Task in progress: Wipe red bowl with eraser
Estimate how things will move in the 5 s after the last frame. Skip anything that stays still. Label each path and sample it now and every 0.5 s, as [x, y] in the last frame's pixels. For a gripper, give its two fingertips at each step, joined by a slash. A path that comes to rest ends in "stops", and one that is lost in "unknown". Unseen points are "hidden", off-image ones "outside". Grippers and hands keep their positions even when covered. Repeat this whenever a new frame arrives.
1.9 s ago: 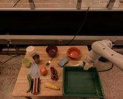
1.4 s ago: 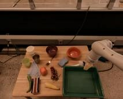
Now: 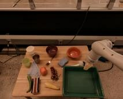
robot's right gripper: [84, 70]/[84, 60] [84, 70]/[84, 61] [83, 80]/[84, 70] [78, 89]/[78, 77] [69, 86]/[69, 74] [62, 86]/[62, 74] [58, 88]/[57, 76] [54, 89]/[52, 77] [54, 89]/[52, 78] [52, 90]/[51, 78] [42, 91]/[43, 79]

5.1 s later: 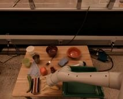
striped eraser: [36, 86] [36, 86] [36, 86] [36, 86] [36, 86] [36, 86] [35, 85] [35, 82] [36, 81] stops
robot's right gripper: [41, 91]/[41, 79] [39, 92]/[40, 80] [38, 92]/[39, 80] [38, 96]/[40, 83] [37, 97]/[40, 84] [35, 97]/[38, 84] [34, 95]/[37, 82] [36, 89]/[39, 78] [40, 86]/[43, 75] [42, 84]/[45, 73] [41, 85]/[45, 74]

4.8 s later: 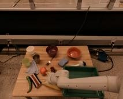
striped eraser: [36, 81] [36, 81] [36, 81] [35, 80] [35, 80] [35, 80] [36, 79] [37, 77] [40, 72] [46, 66] [50, 62]
robot's right gripper: [42, 84]/[45, 73] [39, 87]/[43, 75] [36, 91]/[39, 79] [34, 90]/[38, 79] [35, 89]/[39, 78] [35, 87]/[38, 79] [38, 83]/[38, 82] [39, 80]/[39, 79] [42, 75]/[42, 74] [48, 69]/[48, 68] [54, 63]/[55, 62]

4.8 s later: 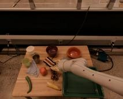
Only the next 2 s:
striped eraser: [50, 62] [51, 61] [52, 60] [55, 60] [60, 60]
robot's right gripper: [52, 65]/[53, 64] [54, 63]/[55, 62] [54, 63]/[55, 62] [56, 63]/[56, 62] [66, 62]/[66, 61]

